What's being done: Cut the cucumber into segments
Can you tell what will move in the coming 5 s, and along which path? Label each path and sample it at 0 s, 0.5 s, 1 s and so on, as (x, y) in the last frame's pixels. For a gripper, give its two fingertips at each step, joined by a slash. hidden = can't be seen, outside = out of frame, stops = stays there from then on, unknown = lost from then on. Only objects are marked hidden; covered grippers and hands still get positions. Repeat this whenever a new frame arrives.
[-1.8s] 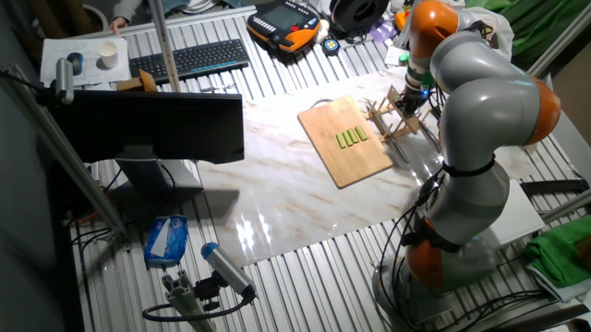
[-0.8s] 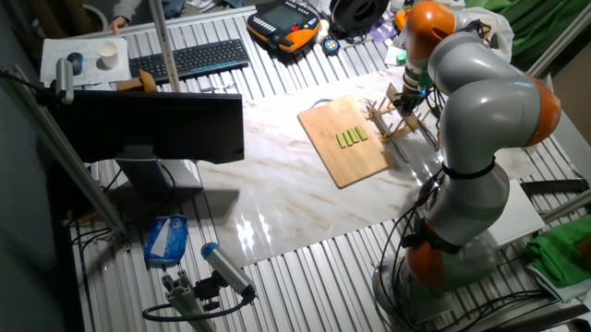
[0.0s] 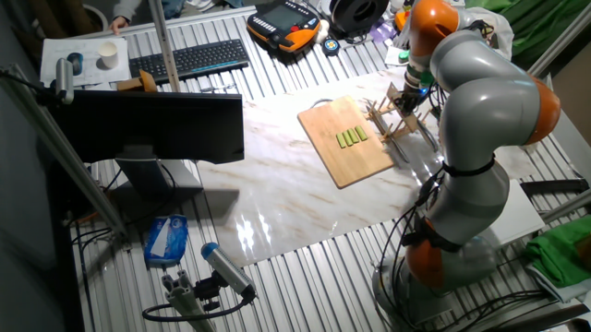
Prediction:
steel cleaver knife: (406, 113) (407, 112) (409, 111) (409, 110) (406, 110) (403, 111) (398, 112) stops
robot gripper: (404, 113)/(407, 112) (404, 113)/(408, 111) (406, 112)/(410, 110) (406, 111)/(410, 109) (403, 111)/(406, 109) (399, 110)/(403, 109) (394, 111)/(398, 109) stops

